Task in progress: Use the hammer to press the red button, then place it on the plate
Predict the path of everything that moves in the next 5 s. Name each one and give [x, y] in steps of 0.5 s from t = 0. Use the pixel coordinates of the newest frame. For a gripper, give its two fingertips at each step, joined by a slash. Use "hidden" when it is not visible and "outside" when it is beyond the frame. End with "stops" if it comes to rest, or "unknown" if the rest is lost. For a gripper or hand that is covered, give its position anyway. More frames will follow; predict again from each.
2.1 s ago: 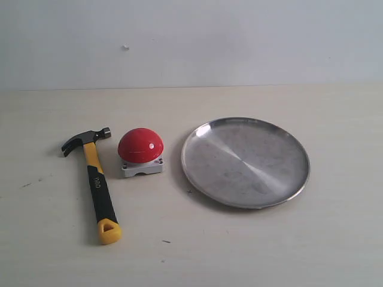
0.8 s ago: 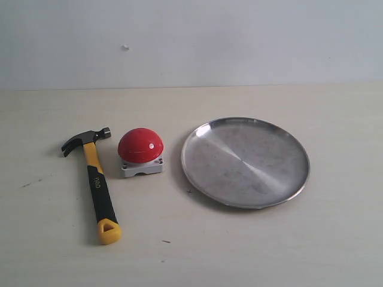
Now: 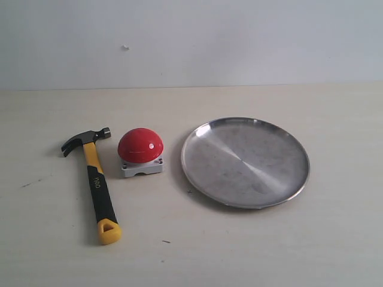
yellow and black hammer: [95, 182] [95, 182] [95, 182] [95, 182] [95, 182] [95, 182] [95, 182] [88, 183] [85, 176] [77, 157] [61, 132]
robot's left gripper: outside [36, 119]/[36, 119] [89, 153]/[90, 153] [74, 147]/[102, 142] [69, 163]/[98, 157] [76, 161]/[102, 153] [77, 166]/[103, 159] [81, 166]/[97, 162] [79, 155]/[95, 153] [81, 128]/[97, 127] [62, 79]/[82, 79]

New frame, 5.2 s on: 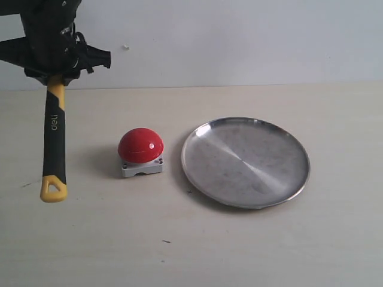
yellow and black hammer: [54, 123] [61, 115] [68, 108] [72, 104] [71, 103] [68, 100] [77, 100] [107, 103] [111, 102] [116, 101] [120, 100]
robot's left gripper: [47, 81]/[67, 82] [35, 70]/[59, 67] [49, 41]/[77, 41] [53, 38]/[81, 38] [52, 37]/[81, 38] [52, 32]/[80, 34] [52, 36]/[80, 34] [99, 44]/[125, 45] [108, 44]/[134, 46] [111, 44]/[137, 46] [114, 44]/[140, 46]
robot's right gripper: outside outside outside outside outside outside outside outside [266, 147]/[266, 147] [311, 181]/[312, 181] [229, 180]/[229, 179]

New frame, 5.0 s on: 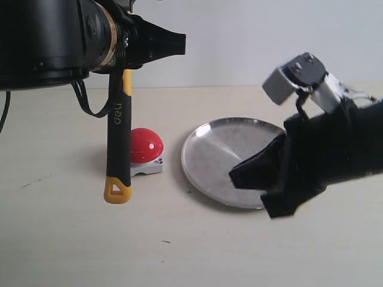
yellow and black hammer: [120, 100] [121, 100] [122, 100] [122, 100] [122, 99] [123, 99] [123, 99] [123, 99] [127, 99] [135, 97] [145, 95]
robot's left gripper: [114, 44]/[140, 46] [115, 44]/[141, 46] [117, 44]/[142, 46] [118, 44]/[143, 45] [118, 44]/[143, 45] [118, 44]/[143, 45] [118, 44]/[143, 45] [118, 44]/[143, 45] [122, 44]/[147, 45] [134, 43]/[159, 44] [148, 41]/[173, 43]
robot's right gripper: [229, 180]/[229, 179] [221, 192]/[221, 192] [272, 205]/[272, 204] [237, 166]/[250, 158] [162, 181]/[190, 153] [129, 163]/[155, 142] [117, 150]/[141, 129] [112, 134]/[137, 113] [112, 132]/[136, 116] [115, 126]/[138, 115] [116, 122]/[138, 113]

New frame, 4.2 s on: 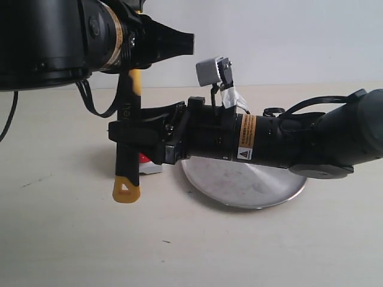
yellow and black hammer: [129, 98] [139, 96] [149, 95] [151, 93] [152, 93] [145, 102] [140, 97] [134, 87] [130, 82] [124, 67] [123, 69]
robot's left gripper: [125, 43]/[150, 45] [145, 42]/[170, 43] [148, 41]/[173, 43] [149, 41]/[174, 42] [151, 41]/[176, 42] [125, 30]/[197, 39] outside/[156, 4] outside [46, 12]/[47, 12] [62, 47]/[62, 47] [65, 53]/[65, 53]
robot's right gripper: [110, 131]/[134, 117] [112, 117]/[135, 107] [117, 123]/[138, 114] [121, 122]/[131, 118] [121, 122]/[131, 118] [128, 135]/[137, 131] [131, 128]/[141, 125] [120, 113]/[129, 112] [114, 109]/[124, 108] [107, 98]/[117, 95] [106, 102]/[115, 99]

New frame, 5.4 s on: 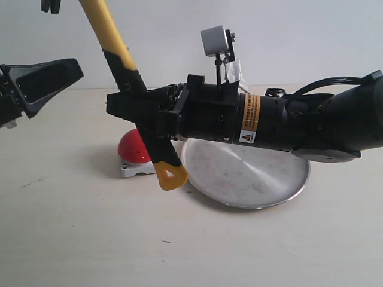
yellow and black hammer: [123, 69] [124, 71] [120, 79] [119, 72] [103, 84] [88, 96] [67, 95] [54, 100] [53, 121] [71, 158] [65, 136]
robot's left gripper: [82, 64]/[85, 65] [117, 58]/[132, 61] [149, 56]/[157, 58] [147, 48]/[154, 48] [140, 66]/[145, 66] [121, 92]/[129, 95] [97, 71]/[106, 74] [74, 87]/[85, 90] [70, 109]/[81, 112] [89, 145]/[98, 148] [78, 93]/[88, 96]
robot's right gripper: [106, 102]/[115, 99] [106, 105]/[116, 102] [105, 113]/[115, 108] [104, 101]/[116, 97] [104, 102]/[139, 94] [145, 84]/[187, 76] [192, 71]/[236, 64] [282, 133]/[284, 132] [343, 162]/[344, 162] [354, 156]/[354, 156] [354, 156]/[354, 156]

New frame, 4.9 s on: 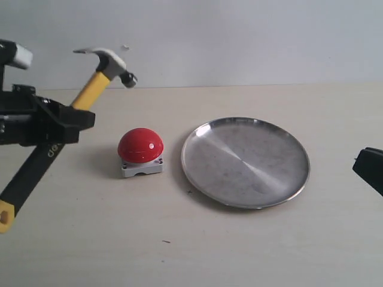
yellow and black hammer: [64, 133] [70, 148] [76, 156] [87, 129] [98, 102] [168, 100] [225, 115] [234, 132] [237, 145] [238, 151] [237, 155]
red button on grey base: [141, 152] [141, 152] [143, 151] [152, 146] [161, 141] stops
robot's left gripper: [85, 115]/[95, 118] [52, 48]/[64, 53] [96, 169]/[105, 172] [93, 113]/[103, 117] [124, 74]/[131, 74] [188, 87]/[197, 84] [236, 99]/[246, 95] [240, 127]/[248, 121] [247, 135]/[254, 130] [248, 143]/[255, 137] [244, 146]/[252, 141]

